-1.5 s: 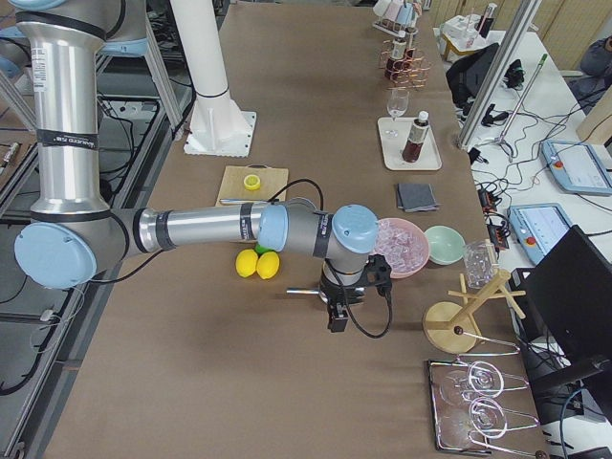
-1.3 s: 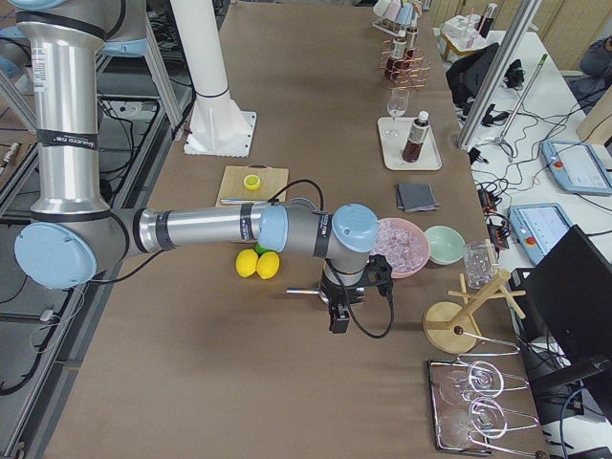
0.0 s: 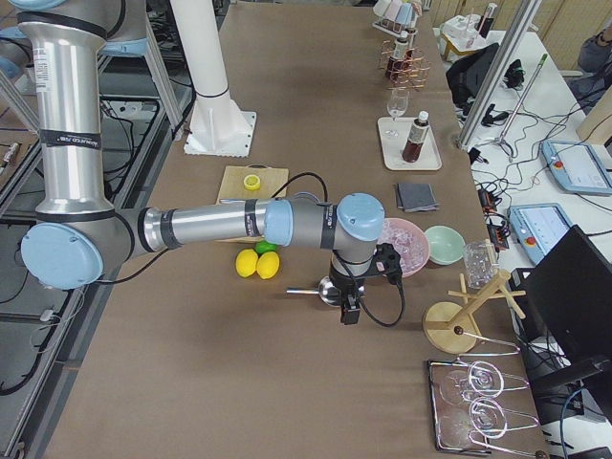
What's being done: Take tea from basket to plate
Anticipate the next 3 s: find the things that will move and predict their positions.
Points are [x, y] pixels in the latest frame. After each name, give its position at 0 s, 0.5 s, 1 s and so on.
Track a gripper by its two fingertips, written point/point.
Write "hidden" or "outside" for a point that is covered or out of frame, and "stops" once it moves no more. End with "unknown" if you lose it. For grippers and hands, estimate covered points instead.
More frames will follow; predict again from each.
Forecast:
robot's left gripper: outside [356, 0]/outside [345, 3]/[349, 7] outside/[341, 2] outside stops

